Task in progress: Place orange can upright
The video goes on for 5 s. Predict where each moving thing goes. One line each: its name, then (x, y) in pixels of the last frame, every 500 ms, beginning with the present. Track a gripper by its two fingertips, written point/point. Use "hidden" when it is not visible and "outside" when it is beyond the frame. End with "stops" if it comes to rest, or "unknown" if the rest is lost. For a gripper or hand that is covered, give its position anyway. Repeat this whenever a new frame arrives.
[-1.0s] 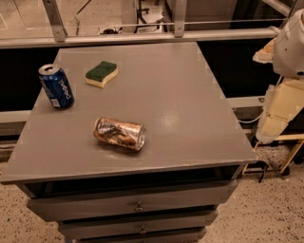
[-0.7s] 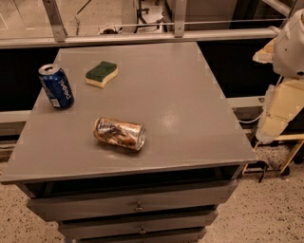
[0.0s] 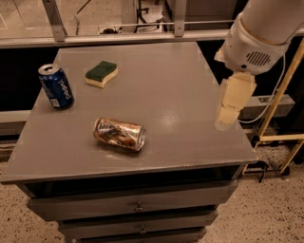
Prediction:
orange can: (120, 134) (120, 134) (120, 134) (120, 134) (120, 134) (120, 134) (120, 134) (121, 133) (123, 130) (125, 116) (124, 102)
robot gripper: (222, 127)/(217, 58) (172, 117)/(174, 55) (133, 113)/(142, 56) (110, 123)/(131, 65) (95, 137)/(124, 79) (88, 153)/(115, 94) (85, 165)/(111, 106) (94, 158)/(111, 114) (105, 142)/(115, 117) (106, 130)/(114, 103) (105, 112)/(111, 87)

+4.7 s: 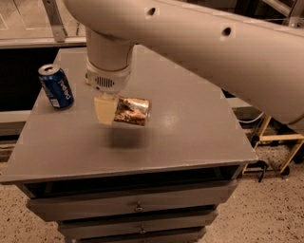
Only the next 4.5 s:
orange can: (124, 110) (124, 97) (128, 84) (133, 77) (151, 72) (175, 67) (186, 71) (188, 80) (188, 85) (189, 88)
robot gripper: (105, 123)/(113, 97) (104, 106)/(110, 82) (109, 92)/(114, 65) (119, 82)/(119, 56) (139, 74)/(138, 50) (164, 67)/(165, 45) (176, 69)/(177, 49) (179, 77)/(181, 59) (184, 88)/(185, 61) (189, 96)/(188, 60)

